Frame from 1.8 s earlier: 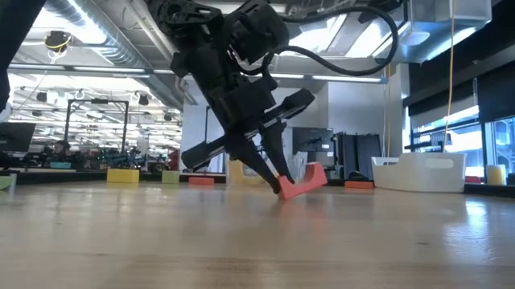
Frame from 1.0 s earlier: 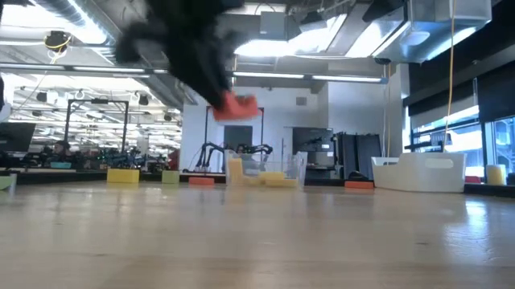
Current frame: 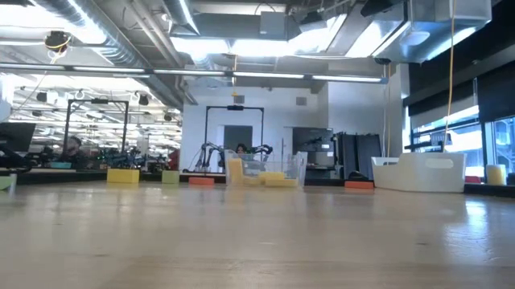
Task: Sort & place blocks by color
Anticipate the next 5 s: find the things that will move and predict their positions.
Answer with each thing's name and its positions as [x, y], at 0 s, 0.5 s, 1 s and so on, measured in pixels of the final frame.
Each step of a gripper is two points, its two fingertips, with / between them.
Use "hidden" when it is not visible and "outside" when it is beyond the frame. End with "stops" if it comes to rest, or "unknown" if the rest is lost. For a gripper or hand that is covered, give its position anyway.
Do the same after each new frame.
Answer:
robot's left gripper: outside outside outside outside [1, 21]/outside [87, 63]/[92, 63] [158, 91]/[162, 90] [183, 97]/[186, 96] [181, 98]/[183, 97] stops
robot's right gripper: outside/[363, 15] outside/[359, 10] outside/[359, 10] outside/[359, 10] outside/[356, 19] [344, 41]/[345, 54] [344, 69]/[343, 76] [343, 80]/[339, 85] [319, 74]/[324, 77] [309, 63]/[314, 71] [309, 63]/[314, 71]

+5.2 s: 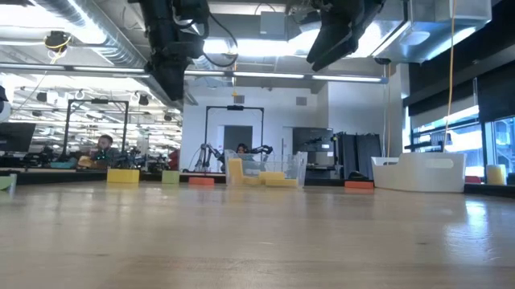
small green block: [171, 177] [171, 177] [171, 177] [171, 177] [171, 177] [171, 177] [173, 177] [175, 177] [175, 169] [196, 136] [251, 84]
robot's left gripper: [177, 100]/[182, 98] [176, 115]/[184, 117] [168, 152]/[185, 153] [175, 157]/[195, 158] [167, 171]/[188, 175] [164, 178]/[183, 184] [167, 177]/[187, 183] [166, 182]/[181, 186] [168, 180]/[177, 183] [190, 142]/[198, 144] [272, 90]/[276, 83]
robot's right gripper: [309, 63]/[314, 71] [309, 63]/[314, 71] [309, 63]/[314, 71] [308, 63]/[313, 71] [307, 62]/[312, 70] [307, 62]/[312, 70] [307, 62]/[312, 70] [307, 62]/[312, 70] [311, 62]/[311, 69] [329, 63]/[336, 65] [356, 35]/[353, 42]

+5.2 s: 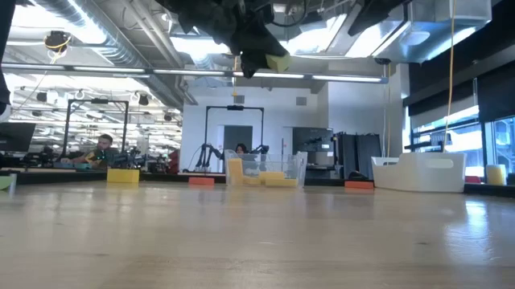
small green block: [278, 62] [280, 42] [281, 33] [275, 45] [272, 54] [274, 53] [271, 54] [271, 54] [278, 61] [301, 74] [348, 88]
robot's left gripper: [287, 64]/[287, 55] [293, 41]/[289, 28] [294, 36]/[289, 23] [292, 36]/[287, 22] [283, 59]/[281, 47] [286, 54]/[283, 40] [285, 53]/[281, 38] [284, 50]/[280, 35] [276, 71]/[274, 52] [260, 58]/[256, 41] [250, 51]/[249, 44]
robot's right gripper: [363, 25]/[350, 36] outside/[320, 10] [315, 16]/[302, 22] [294, 48]/[280, 47] [293, 44]/[277, 43] [285, 47]/[267, 43] [271, 59]/[257, 53] [265, 55]/[258, 51] [268, 61]/[261, 57] [287, 77]/[283, 73] [333, 88]/[338, 86]

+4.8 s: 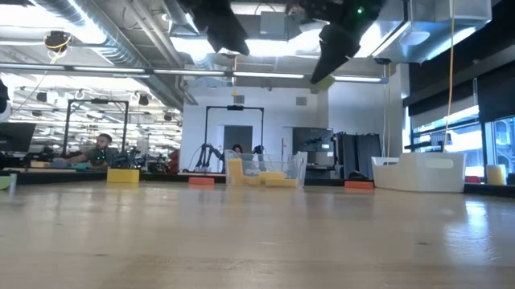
small green block: [323, 82] [381, 101] [411, 131] [410, 150] hidden hidden hidden hidden hidden hidden hidden
red rectangular block: [359, 185] [359, 185] [359, 185] [359, 185] [359, 185] [359, 185] [359, 185] [357, 185] [355, 185] [350, 177] [336, 139]
robot's left gripper: [250, 52]/[247, 40] [250, 53]/[249, 46] [251, 52]/[249, 46] [250, 52]/[249, 46] [235, 68]/[237, 62] [213, 83]/[220, 80] [214, 83]/[221, 80] [214, 83]/[221, 80] [214, 83]/[221, 80] [216, 82]/[219, 80] [246, 60]/[239, 62]
robot's right gripper: [312, 83]/[313, 81] [369, 105]/[376, 101] [402, 141]/[411, 138] [394, 154]/[407, 151] [382, 154]/[395, 152] [348, 140]/[359, 142] [342, 161]/[354, 160] [346, 185]/[358, 183] [345, 188]/[353, 187] [332, 178]/[337, 179] [309, 116]/[309, 124]

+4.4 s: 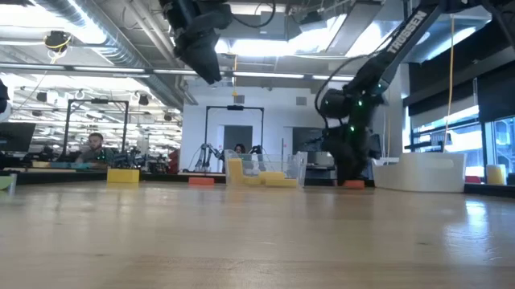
red rectangular block: [352, 185] [339, 146] [325, 108] [314, 76] [312, 73] [312, 72] [253, 62] [153, 46] [54, 30] hidden hidden
robot's left gripper: [215, 82]/[220, 80] [238, 70]/[232, 71] [282, 29]/[271, 36] [302, 56]/[292, 66] [312, 48]/[302, 57] [318, 61]/[312, 70] [311, 70]/[309, 73] [238, 67]/[234, 67] [68, 34]/[61, 28] outside outside
robot's right gripper: [340, 185]/[346, 185] [311, 133]/[312, 139] [303, 82]/[300, 92] [307, 68]/[300, 80] [304, 64]/[298, 76] [302, 62]/[296, 74] [302, 61]/[294, 75] [305, 64]/[293, 81] [296, 82]/[288, 92] [291, 76]/[283, 85] [290, 74]/[281, 83]

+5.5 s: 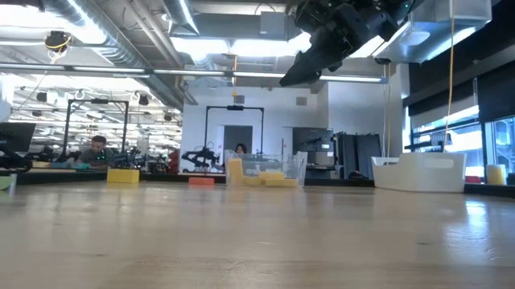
robot's left gripper: outside outside [10, 92]/[22, 98] outside/[13, 157] outside outside/[11, 171] outside/[9, 182] [25, 177]/[40, 184] [30, 179]/[49, 184] [88, 182]/[107, 179] [96, 184]/[114, 180]

